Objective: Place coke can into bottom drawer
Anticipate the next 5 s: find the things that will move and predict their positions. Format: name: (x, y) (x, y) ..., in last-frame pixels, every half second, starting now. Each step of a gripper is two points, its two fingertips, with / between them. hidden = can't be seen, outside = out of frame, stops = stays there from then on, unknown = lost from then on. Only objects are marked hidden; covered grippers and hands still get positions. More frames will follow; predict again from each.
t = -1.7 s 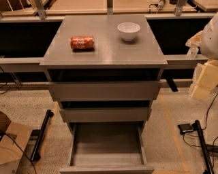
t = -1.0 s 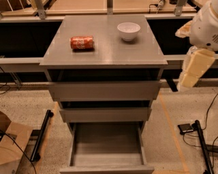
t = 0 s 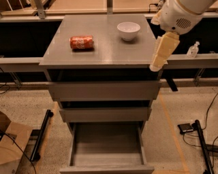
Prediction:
black wheeled stand: (203, 147) (203, 147) hidden hidden hidden hidden hidden (203, 147) (206, 149) (209, 151) (210, 152)
robot gripper: (154, 70)/(152, 22) (135, 59)/(133, 17) (122, 54)/(122, 15) (114, 52)/(116, 15) (107, 51)/(113, 18) (101, 52)/(109, 21) (95, 51)/(105, 24) (90, 51)/(100, 26) (86, 53)/(96, 29) (82, 53)/(91, 31) (80, 50)/(87, 33)

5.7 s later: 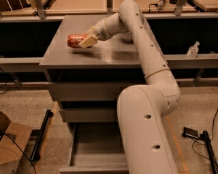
red coke can: (80, 41) (88, 36) (93, 33) (94, 33) (96, 37) (95, 48) (94, 62) (93, 78) (93, 84) (93, 91) (93, 101)
robot gripper: (80, 45)/(84, 35) (89, 40)/(92, 28) (94, 38)/(96, 24) (95, 38)/(98, 23) (97, 42)/(99, 27) (97, 53)/(99, 37) (96, 68)/(97, 51) (95, 85)/(96, 67) (95, 91)/(96, 74) (95, 97)/(95, 81) (96, 107)/(96, 91)

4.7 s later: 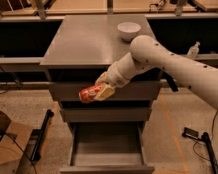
red coke can: (93, 93) (94, 104) (96, 112) (97, 118) (96, 120) (97, 127) (97, 133) (97, 137) (96, 139) (97, 139) (99, 141)
robot gripper: (95, 99)/(95, 83) (97, 110)/(96, 95) (98, 118)/(98, 103) (98, 124)/(99, 109) (97, 126)/(98, 112) (99, 132)/(99, 119) (98, 138)/(99, 125) (97, 142)/(99, 130) (96, 144)/(98, 133) (97, 144)/(100, 133) (99, 146)/(102, 135)

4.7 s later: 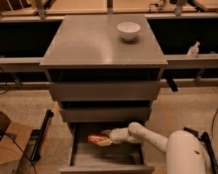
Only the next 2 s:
red coke can: (98, 139) (100, 142) (101, 145) (100, 147) (100, 148)
robot gripper: (98, 144)/(100, 133) (100, 147)/(103, 136) (100, 149)/(104, 139) (100, 151)/(104, 141) (100, 152)/(104, 142)

